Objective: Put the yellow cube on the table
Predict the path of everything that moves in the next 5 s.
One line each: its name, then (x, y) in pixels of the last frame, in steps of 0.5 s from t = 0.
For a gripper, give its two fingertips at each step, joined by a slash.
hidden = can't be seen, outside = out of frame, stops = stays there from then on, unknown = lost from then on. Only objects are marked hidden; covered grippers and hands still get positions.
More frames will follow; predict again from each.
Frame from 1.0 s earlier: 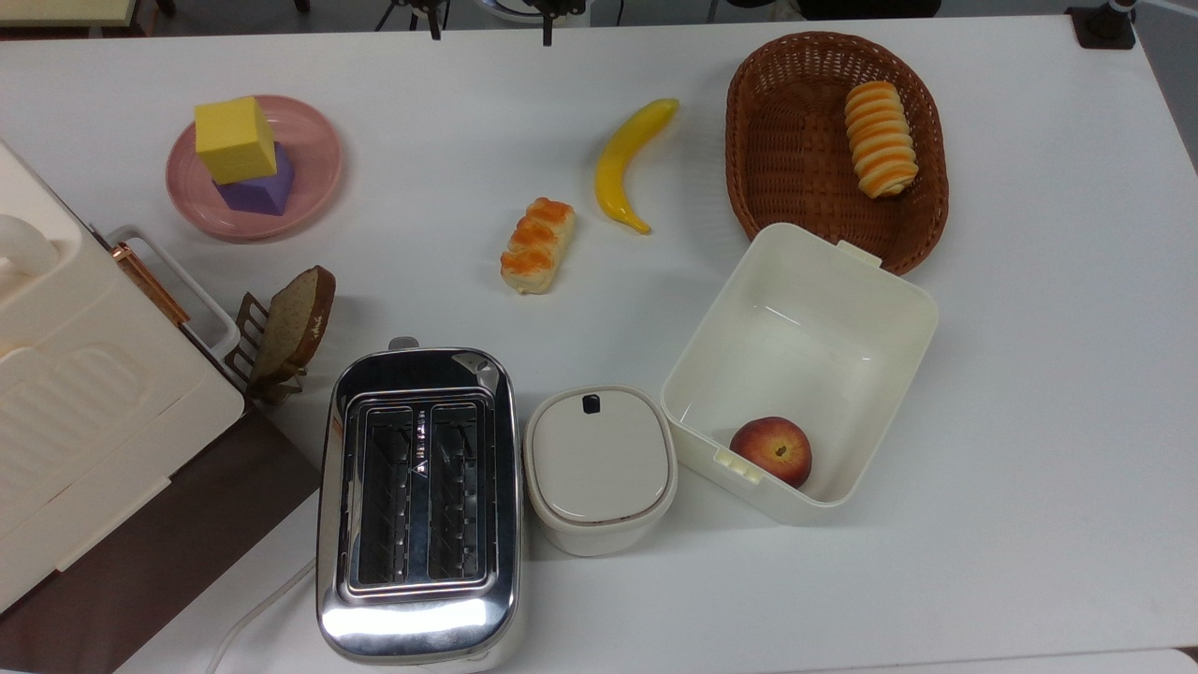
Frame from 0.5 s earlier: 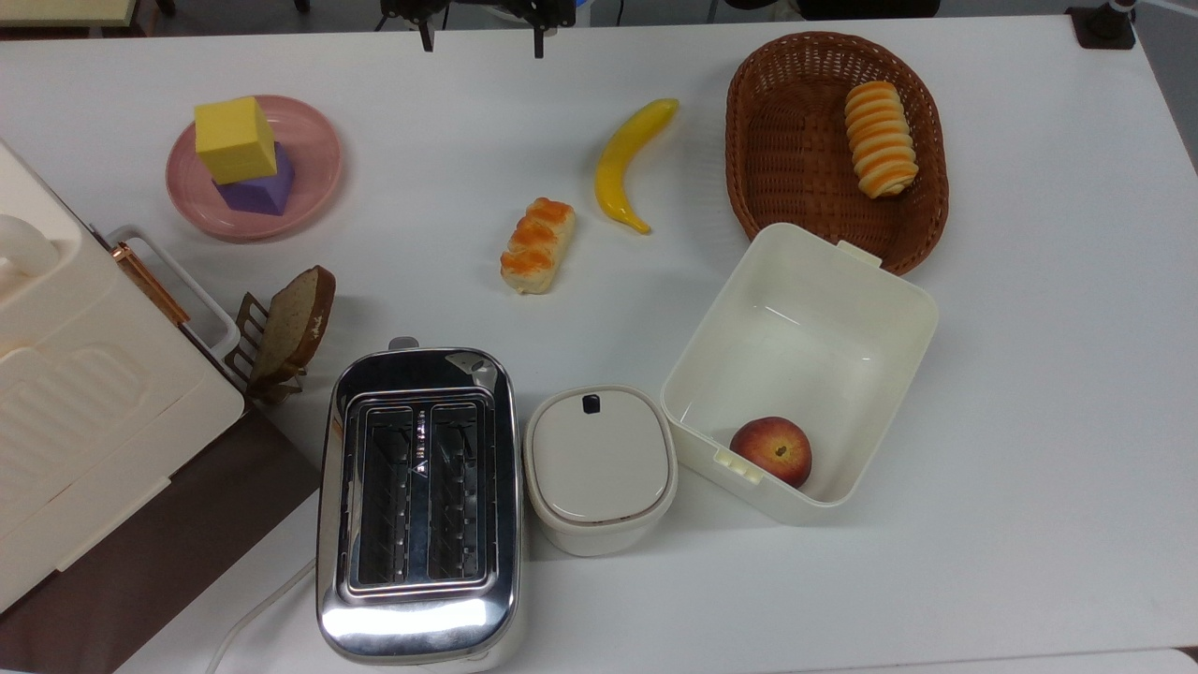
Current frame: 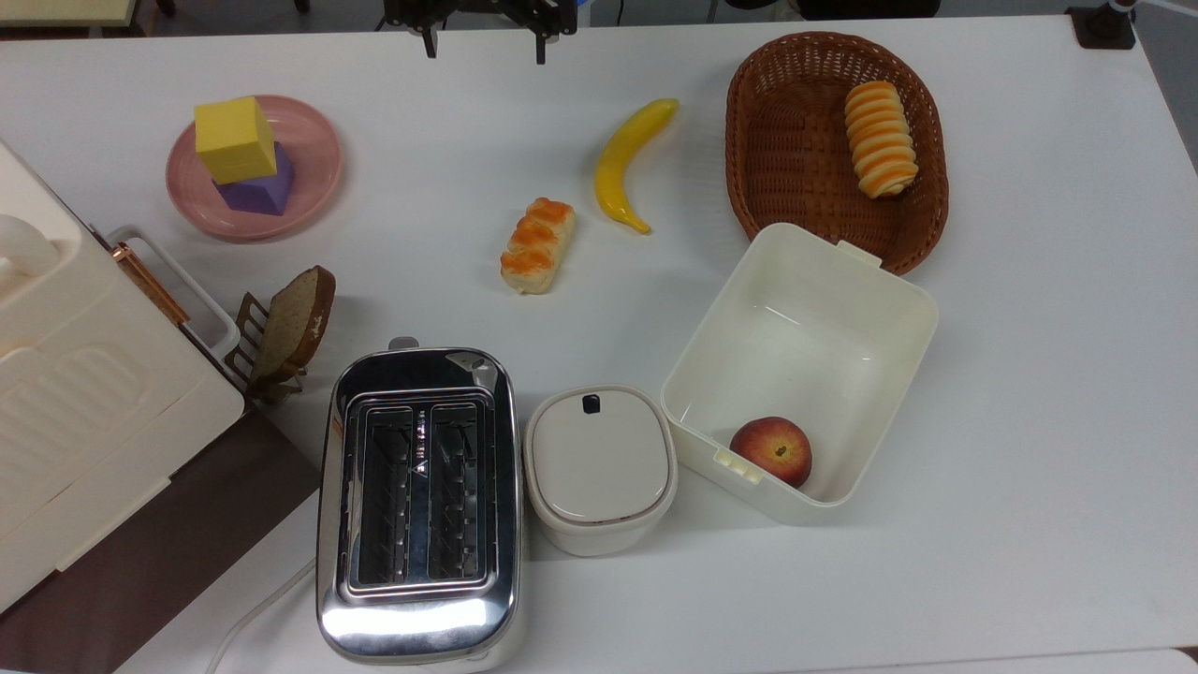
gripper: (436, 49)/(536, 54) (438, 52)/(536, 58) (437, 52)/(536, 58) (437, 52)/(536, 57) (436, 59)/(534, 64) (278, 43)/(375, 46) (137, 56)/(234, 58) (169, 134)/(257, 132) (173, 133)/(262, 130) (179, 130)/(266, 125) (201, 134)/(255, 129)

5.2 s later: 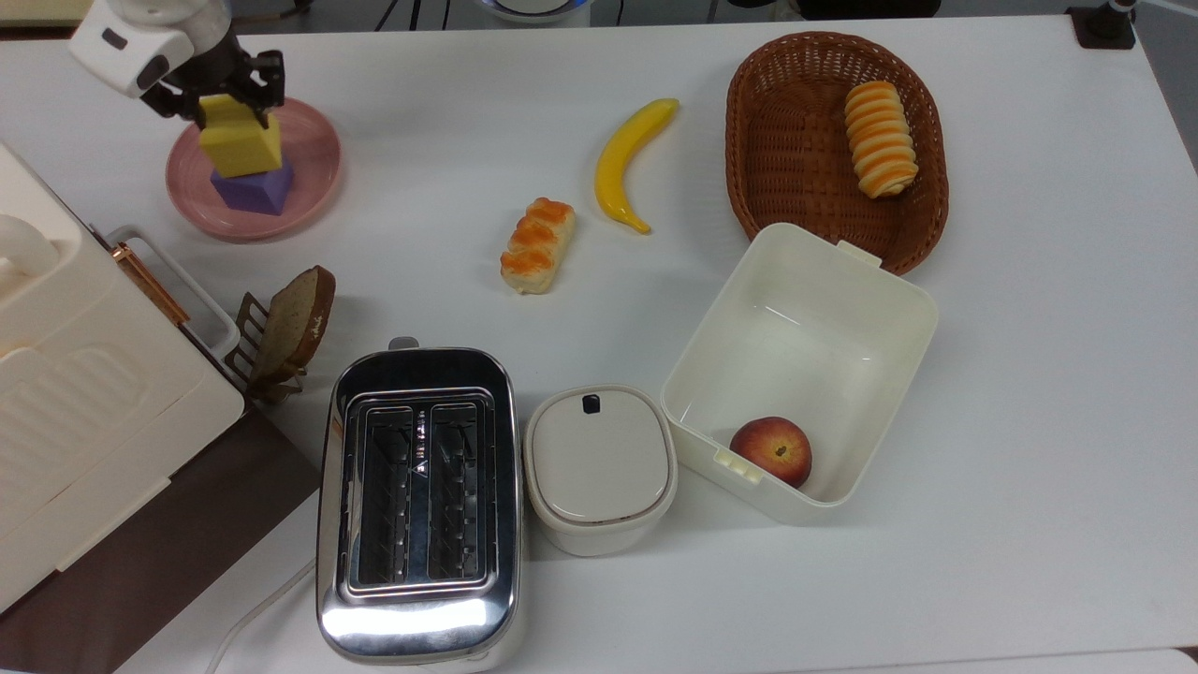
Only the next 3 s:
yellow cube: (240, 135) (321, 124) (456, 203) (466, 230) stops
gripper: (209, 127)/(261, 122) (297, 111)/(349, 103) (432, 193)/(480, 192) (435, 214)/(493, 213) (419, 211)/(500, 210) (485, 152)/(572, 162) (408, 59)/(505, 82)

